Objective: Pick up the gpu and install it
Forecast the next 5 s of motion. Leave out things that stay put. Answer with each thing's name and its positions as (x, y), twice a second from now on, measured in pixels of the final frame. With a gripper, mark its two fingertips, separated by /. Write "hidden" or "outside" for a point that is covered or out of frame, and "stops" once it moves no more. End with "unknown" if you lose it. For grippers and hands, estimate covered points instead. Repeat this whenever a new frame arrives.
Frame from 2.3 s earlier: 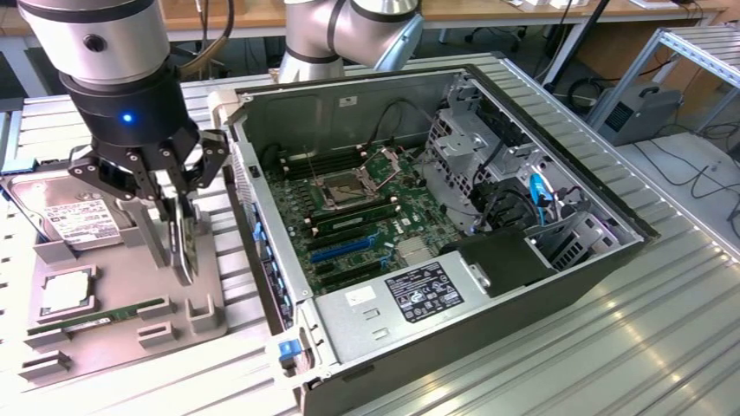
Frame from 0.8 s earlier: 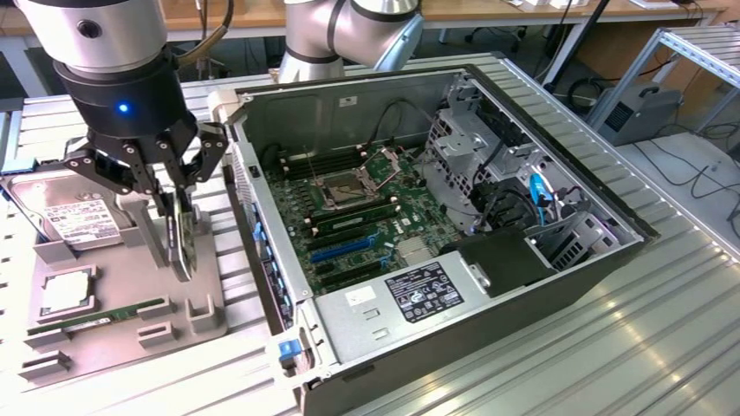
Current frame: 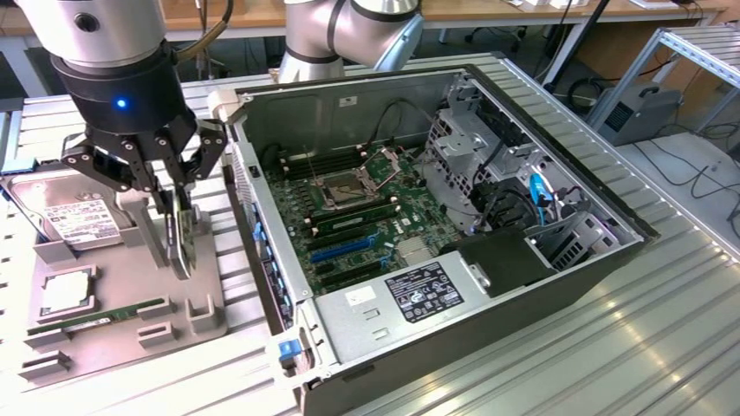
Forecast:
graphics card: (180, 231) (180, 230) (179, 227) (178, 226) (178, 225) (177, 224) (177, 222) (177, 221) stops
gripper: (185, 204)/(167, 207) (184, 202)/(167, 205) (184, 201)/(166, 204) (183, 199)/(165, 202) (183, 197)/(165, 200) (182, 196)/(164, 199) (181, 194)/(164, 197) (181, 193)/(163, 196) stops

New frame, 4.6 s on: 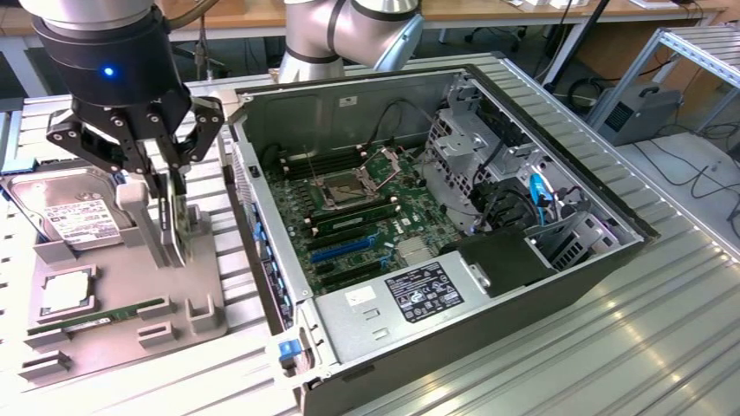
graphics card: (176, 217) (175, 216) (175, 214) (174, 212) (173, 211) (172, 207) (169, 198) (167, 194) stops
gripper: (180, 189)/(161, 192) (179, 187)/(161, 190) (178, 185)/(160, 188) (178, 183)/(159, 186) (177, 182)/(159, 185) (176, 176)/(157, 179) (173, 168)/(153, 171) (171, 163)/(151, 166) stops

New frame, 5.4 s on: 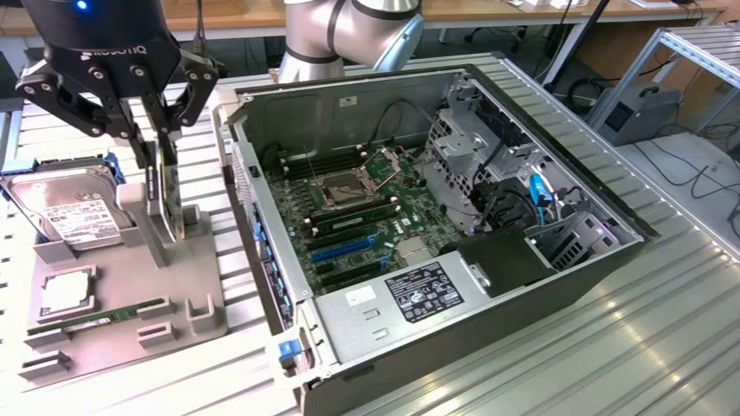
graphics card: (165, 188) (165, 187) (165, 186) (165, 185) (164, 184) (163, 183) (163, 182) (162, 179) (161, 177) stops
gripper: (170, 159)/(150, 162) (169, 158)/(149, 161) (169, 157)/(149, 159) (169, 155)/(148, 158) (168, 154)/(148, 157) (168, 153)/(147, 156) (167, 151)/(146, 153) (166, 148)/(146, 151) (165, 146)/(145, 149) stops

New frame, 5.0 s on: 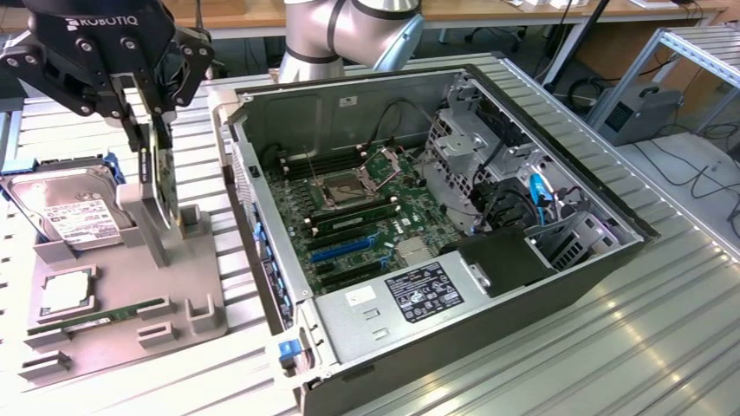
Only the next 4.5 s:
graphics card: (160, 173) (158, 170) (157, 168) (156, 163) (156, 162) (158, 161) (161, 161) (165, 161) (167, 160) (172, 159)
gripper: (164, 142)/(143, 145) (163, 139)/(142, 142) (162, 136)/(141, 139) (161, 133)/(140, 136) (161, 132)/(139, 134) (162, 132)/(141, 134) (166, 131)/(145, 133) (171, 130)/(149, 133) (174, 130)/(153, 132) (177, 129)/(156, 132)

